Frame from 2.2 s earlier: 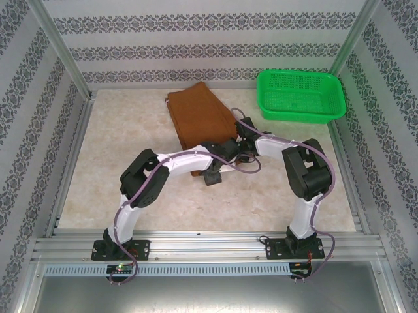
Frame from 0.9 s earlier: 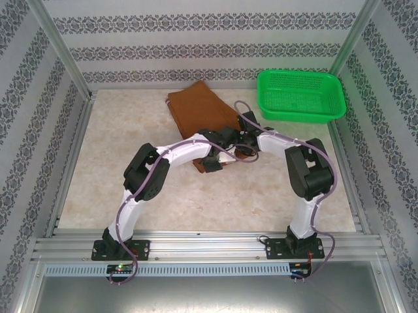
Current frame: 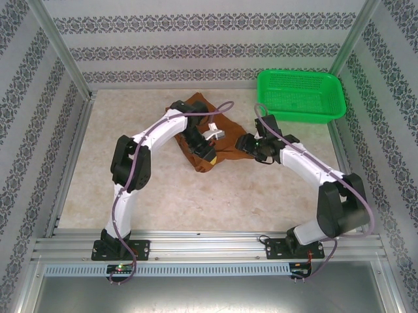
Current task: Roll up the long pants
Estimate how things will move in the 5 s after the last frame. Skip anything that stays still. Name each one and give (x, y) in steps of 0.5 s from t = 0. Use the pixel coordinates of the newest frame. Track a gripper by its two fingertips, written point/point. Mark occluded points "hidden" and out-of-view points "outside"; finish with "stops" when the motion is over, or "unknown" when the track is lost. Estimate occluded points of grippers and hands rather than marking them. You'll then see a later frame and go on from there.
brown long pants: (206, 132) (208, 135) (207, 134) (205, 133) (203, 132) (203, 130) (205, 127) (206, 125) (207, 122) (209, 119) (212, 135)
robot's left gripper: (212, 163)/(213, 163) (213, 169)/(214, 169) (210, 157)/(211, 157) (206, 160)/(208, 159) (202, 152)/(208, 157) (206, 155)/(216, 174) (201, 141)/(209, 159) (200, 140)/(210, 159) (204, 141)/(209, 155) (203, 145)/(203, 148) (207, 161)/(208, 163)
robot's right gripper: (239, 146)/(249, 151) (243, 149)/(252, 154) (238, 148)/(240, 149) (222, 141)/(223, 141) (216, 137)/(216, 137) (218, 138)/(218, 138) (217, 137)/(218, 137) (218, 136)/(219, 136) (218, 136)/(218, 136) (217, 136)/(218, 136) (236, 125)/(242, 130)

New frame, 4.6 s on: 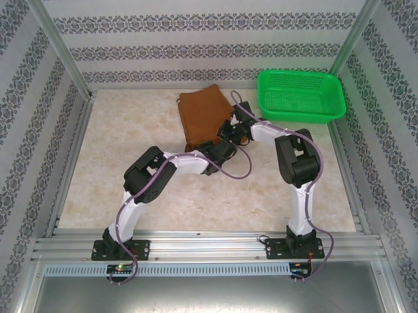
brown long pants: (209, 119) (212, 139) (213, 150) (211, 149) (208, 149) (206, 147) (206, 147) (206, 147) (206, 142) (208, 137) (214, 146)
robot's left gripper: (203, 147)/(204, 149) (207, 165)/(208, 167) (214, 175)/(215, 176) (203, 169)/(205, 169) (208, 169)/(210, 168) (185, 150)/(202, 161) (199, 155)/(210, 174) (207, 160)/(213, 181) (207, 163)/(210, 183) (202, 163)/(202, 164) (211, 170)/(212, 173)
robot's right gripper: (219, 136)/(219, 136) (240, 124)/(246, 129) (246, 121)/(252, 126) (241, 129)/(241, 130) (225, 145)/(225, 145) (219, 147)/(219, 147) (219, 147)/(219, 147) (218, 147)/(219, 147) (218, 147)/(219, 147) (218, 144)/(218, 144) (241, 126)/(245, 130)

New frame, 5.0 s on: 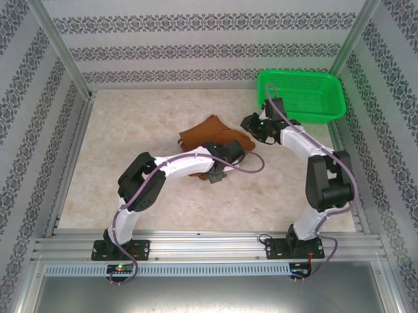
brown long pants: (214, 146) (216, 151) (216, 150) (202, 141) (198, 140) (192, 139) (185, 142) (183, 142) (181, 138) stops
robot's left gripper: (211, 170)/(212, 173) (219, 167)/(221, 169) (217, 161)/(219, 160) (194, 154)/(195, 152) (196, 155)/(197, 153) (193, 154)/(195, 151) (176, 147)/(183, 147) (189, 158)/(198, 164) (183, 156)/(190, 164) (184, 156)/(190, 164) (176, 135)/(185, 142)
robot's right gripper: (242, 126)/(246, 130) (246, 133)/(251, 136) (239, 134)/(245, 138) (228, 142)/(229, 143) (207, 130)/(210, 132) (193, 132)/(195, 133) (191, 138)/(193, 139) stops

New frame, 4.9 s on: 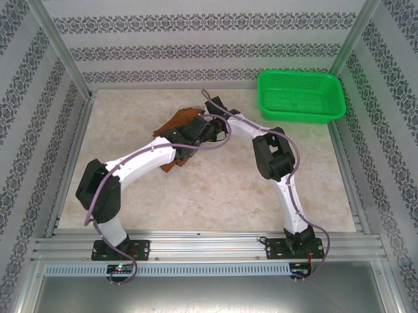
brown long pants: (180, 137) (193, 140) (205, 143) (207, 149) (202, 150) (200, 152) (199, 154) (199, 154) (196, 150) (194, 147) (201, 157)
robot's left gripper: (180, 134)/(189, 141) (167, 142)/(175, 146) (199, 156)/(204, 156) (204, 165)/(207, 165) (197, 166)/(201, 165) (191, 165)/(195, 165) (186, 164)/(188, 164) (186, 163)/(186, 163) (187, 162)/(188, 162) (188, 160)/(188, 160) (191, 151)/(193, 151)
robot's right gripper: (192, 139)/(194, 139) (194, 140)/(195, 141) (217, 150)/(230, 156) (212, 142)/(226, 149) (203, 141)/(216, 146) (207, 147)/(208, 148) (207, 159)/(218, 163) (208, 147)/(226, 152) (200, 140)/(218, 145) (201, 136)/(202, 136) (223, 147)/(224, 147)

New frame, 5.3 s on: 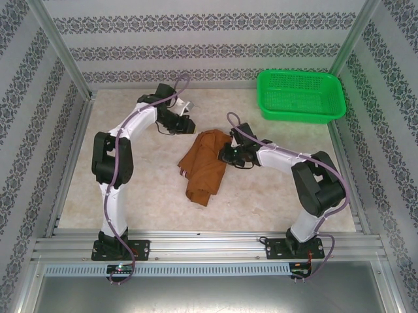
brown long pants: (206, 165) (207, 167) (217, 148) (226, 125) (257, 104) (295, 85) (292, 97) stops
robot's left gripper: (193, 133)/(195, 133) (199, 147)/(202, 147) (210, 150)/(212, 150) (212, 148)/(213, 148) (210, 151)/(212, 151) (210, 155)/(211, 155) (210, 150)/(212, 150) (195, 139)/(197, 139) (139, 123)/(164, 125) (113, 151)/(138, 150) (121, 149)/(144, 148)
robot's right gripper: (220, 158)/(221, 159) (220, 160)/(221, 161) (229, 143)/(230, 143) (231, 112)/(232, 113) (264, 75)/(265, 76) (307, 79)/(307, 80) (297, 96)/(300, 105) (262, 84)/(285, 92) (244, 127)/(269, 123) (243, 145)/(266, 140) (254, 149)/(278, 145)

